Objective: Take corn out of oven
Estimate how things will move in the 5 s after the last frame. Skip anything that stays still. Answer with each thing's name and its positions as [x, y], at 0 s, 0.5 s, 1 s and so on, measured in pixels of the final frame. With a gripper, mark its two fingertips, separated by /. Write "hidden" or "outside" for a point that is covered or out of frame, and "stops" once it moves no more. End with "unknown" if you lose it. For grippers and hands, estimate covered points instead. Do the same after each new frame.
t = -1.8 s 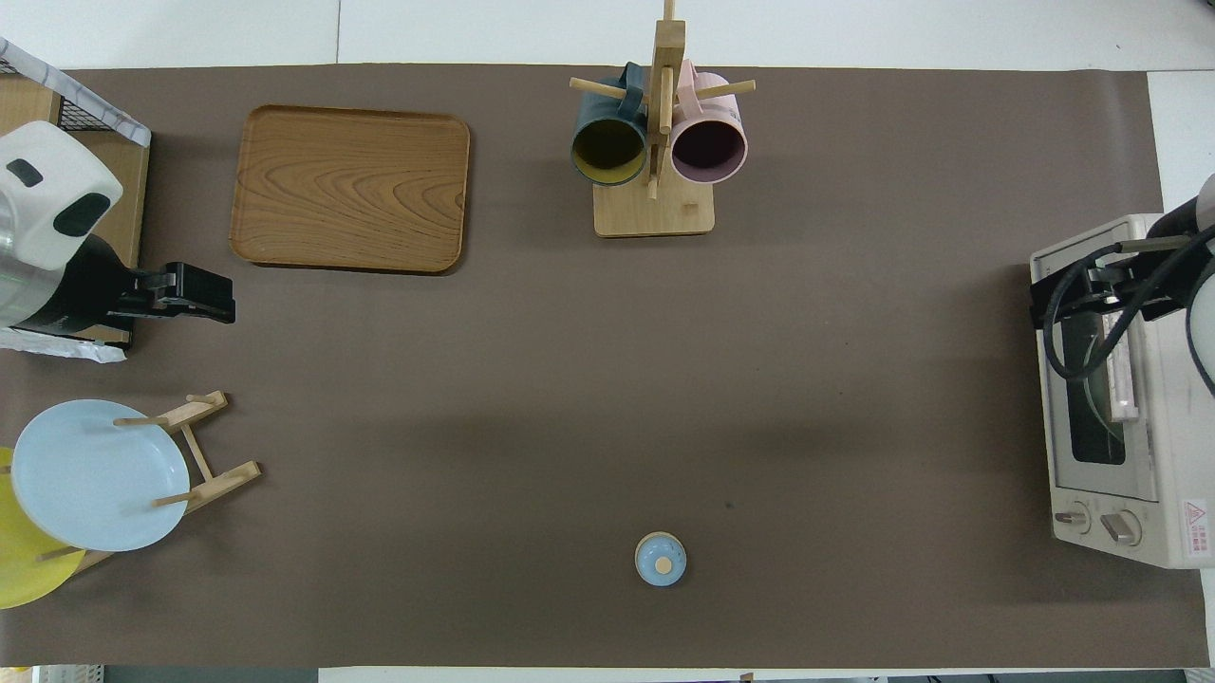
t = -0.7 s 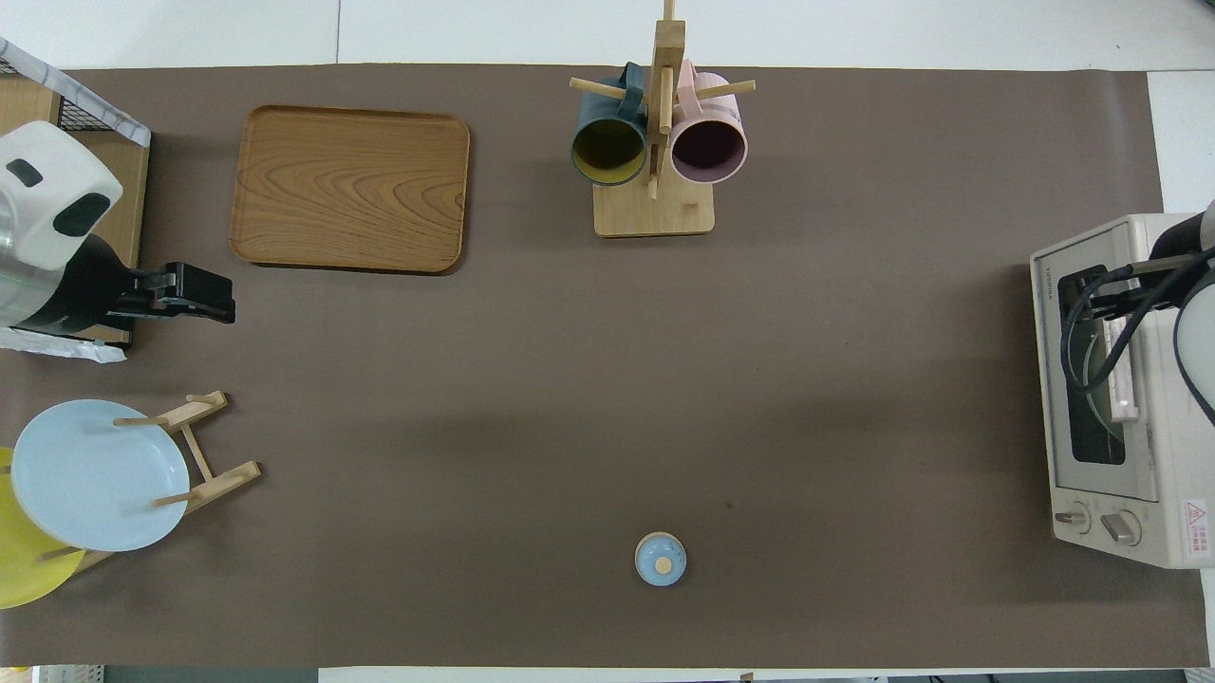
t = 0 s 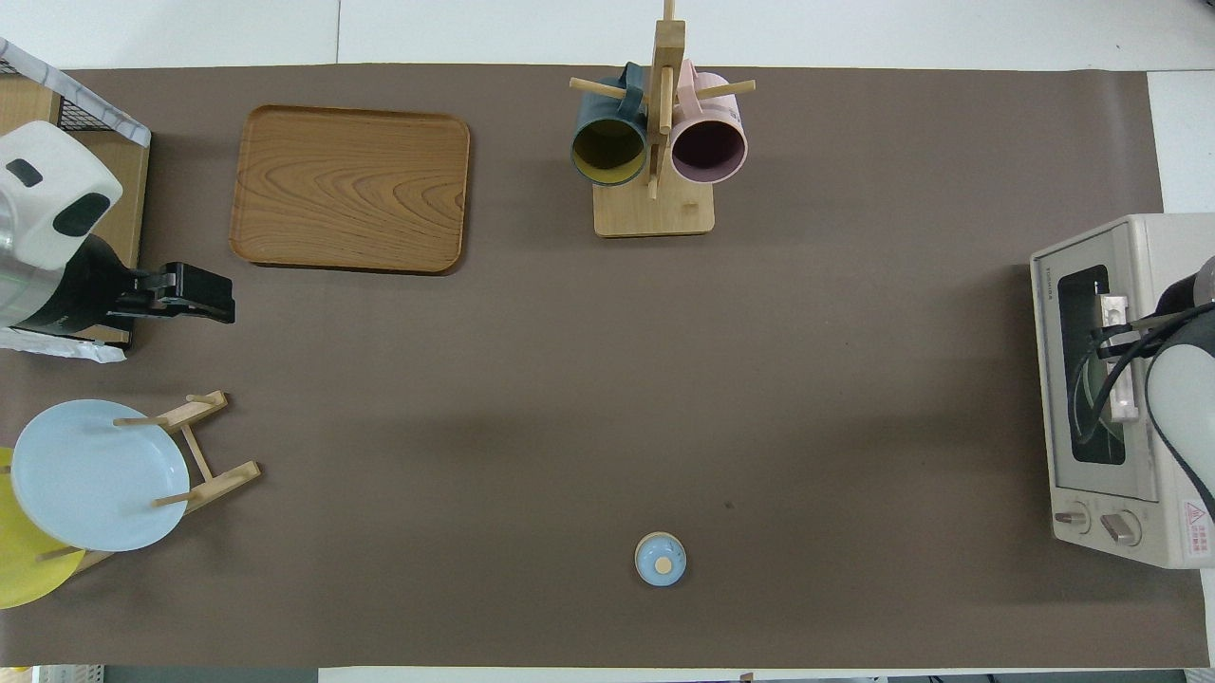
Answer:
toaster oven door: [1095, 360] [1095, 360] [1095, 360] [1092, 360] [1090, 360] [1057, 362] [1031, 365] [1005, 368] [985, 371] stops
robot's right gripper: [1118, 352]/[1117, 352] [1137, 363]/[1136, 363] [1134, 364]/[1133, 364] [1124, 365]/[1123, 365] [1116, 365]/[1115, 365] [1062, 365]/[1061, 365] [1005, 364]/[1004, 364] [946, 362]/[945, 362] [911, 366]/[910, 366] stops

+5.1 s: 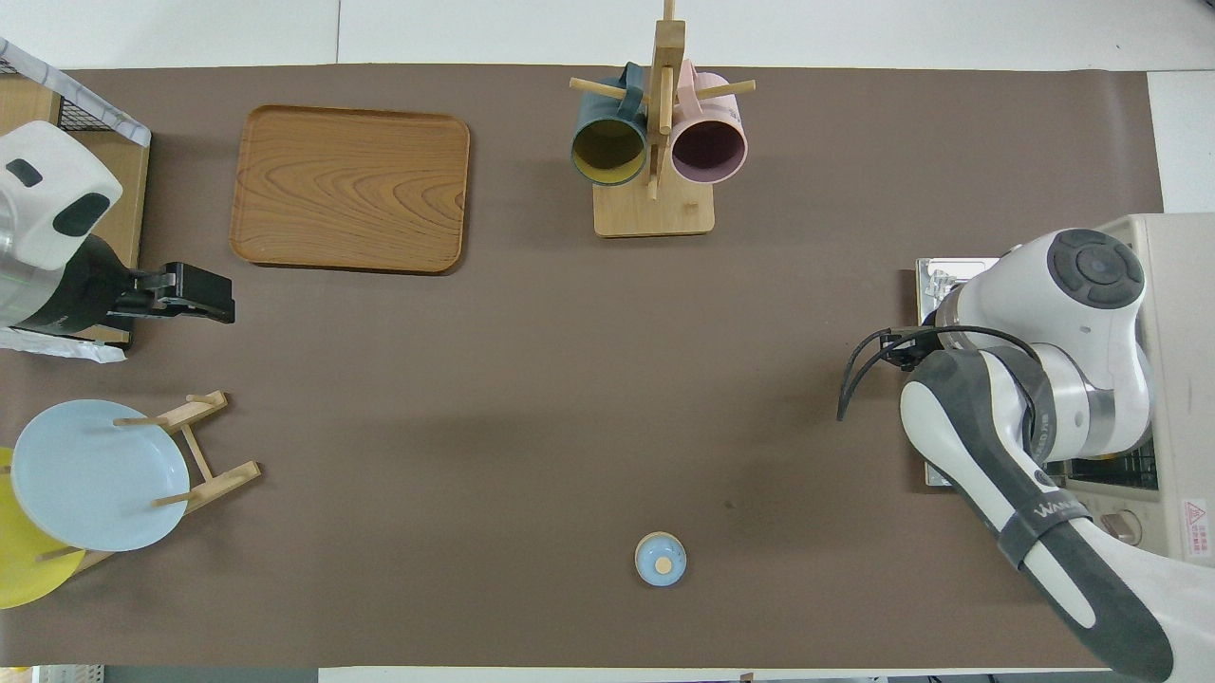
light green plate: hidden hidden hidden [1080, 374] [1080, 374] [1080, 378] [1080, 385] hidden hidden [695, 416] [615, 410]
yellow corn cob: hidden hidden hidden hidden [1076, 370] [1076, 372] hidden hidden hidden [711, 424] [628, 417]
robot's left gripper: [220, 308]/[122, 318] [220, 308]/[122, 318] [220, 308]/[121, 318] [220, 308]/[121, 318] [220, 308]/[121, 318] [220, 308]/[121, 318] [219, 308]/[121, 318] [207, 306]/[109, 318] [204, 306]/[105, 318] [173, 296]/[75, 312] [106, 295]/[7, 309]
robot's right gripper: [906, 363]/[905, 363] [968, 362]/[934, 361] [1027, 377]/[981, 376] [1023, 387]/[980, 386] [1033, 398]/[996, 398] [1015, 403]/[997, 403] [1005, 399]/[1003, 399] [914, 401]/[911, 402] [791, 404]/[788, 404] [594, 409]/[592, 409] [549, 402]/[547, 402]

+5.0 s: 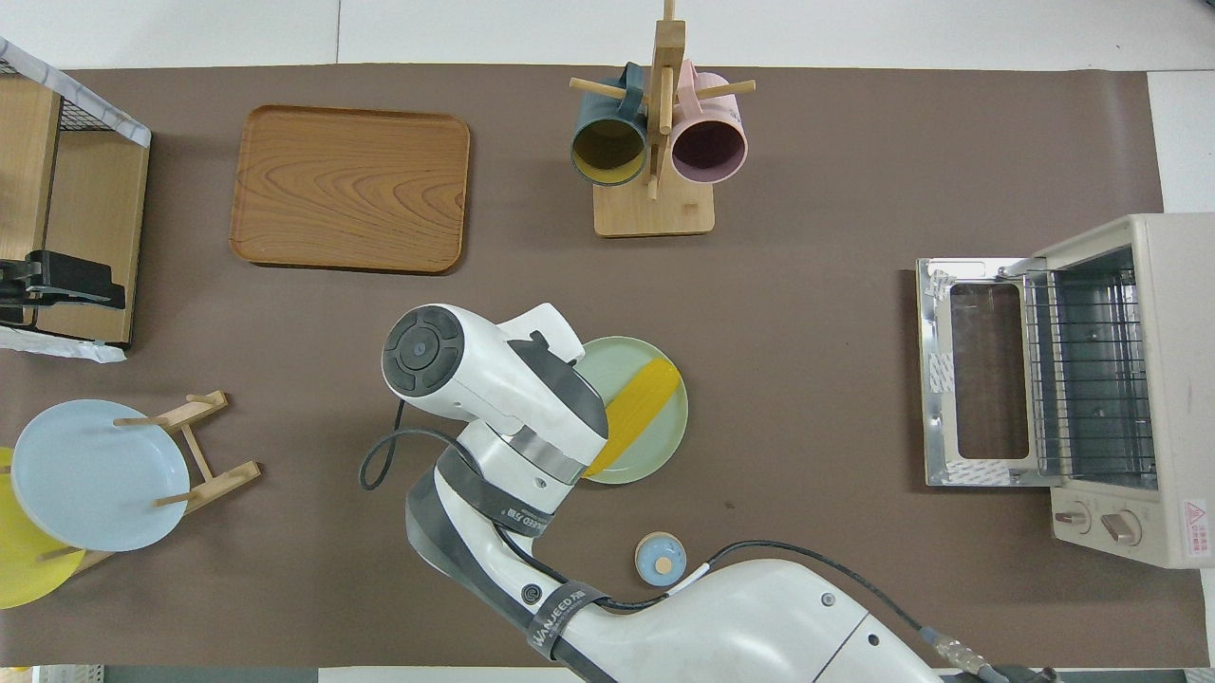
toaster oven door: [983, 372] [983, 372] [983, 372] [983, 372] [983, 372] [983, 372] [983, 372] [983, 372] [986, 371] [989, 370] [1031, 364]
yellow corn cob: [628, 417] [627, 416] [622, 411] [621, 410] [621, 410] [621, 410] [621, 410] [621, 410] [621, 410] [621, 410] [606, 398]
robot's left gripper: [107, 295]/[8, 309] [103, 297]/[4, 307] [107, 298]/[9, 305] [175, 304]/[80, 301] [361, 341]/[280, 323] [501, 376]/[432, 346] [616, 422]/[553, 387] [642, 427]/[585, 390] [645, 419]/[589, 383] [643, 418]/[606, 395] [629, 404]/[595, 385]
robot's right gripper: [549, 402]/[548, 402] [550, 402]/[547, 402] [547, 392]/[523, 389] [605, 399]/[604, 398] [754, 427]/[754, 427] [849, 422]/[849, 422] [881, 434]/[880, 434] [904, 434]/[904, 434] [913, 433]/[912, 433] [923, 432]/[923, 432] [995, 427]/[995, 428]

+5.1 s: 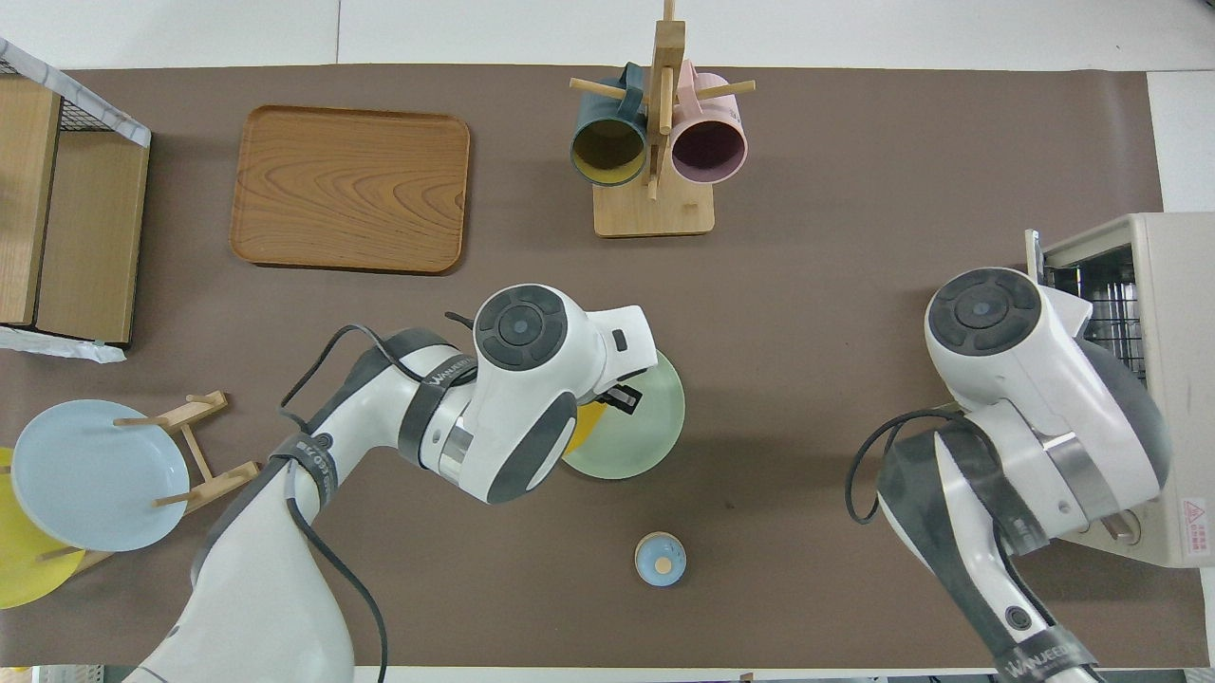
toaster oven door: [1042, 362] [1095, 360] stops
yellow corn cob: [602, 395] [467, 323] [385, 250] [345, 184] [337, 172] stops
robot's left gripper: [614, 393]/[579, 374] [492, 316]/[450, 306] [396, 233]/[355, 233] [359, 168]/[321, 172] [349, 158]/[312, 164] [351, 158]/[313, 165] [349, 145]/[285, 156] [244, 125]/[167, 142] [138, 190]/[41, 210] [114, 294]/[13, 314] [165, 297]/[61, 307]
robot's right gripper: [1020, 428]/[1020, 428] [1138, 432]/[1137, 432] [1142, 424]/[1141, 424] [1131, 401]/[1119, 404] [1054, 381]/[1017, 388] [1088, 345]/[993, 364] [1082, 321]/[987, 338] [1103, 345]/[1006, 359] [1109, 339]/[1011, 352] [1118, 336]/[1019, 348] [1125, 333]/[1024, 339]

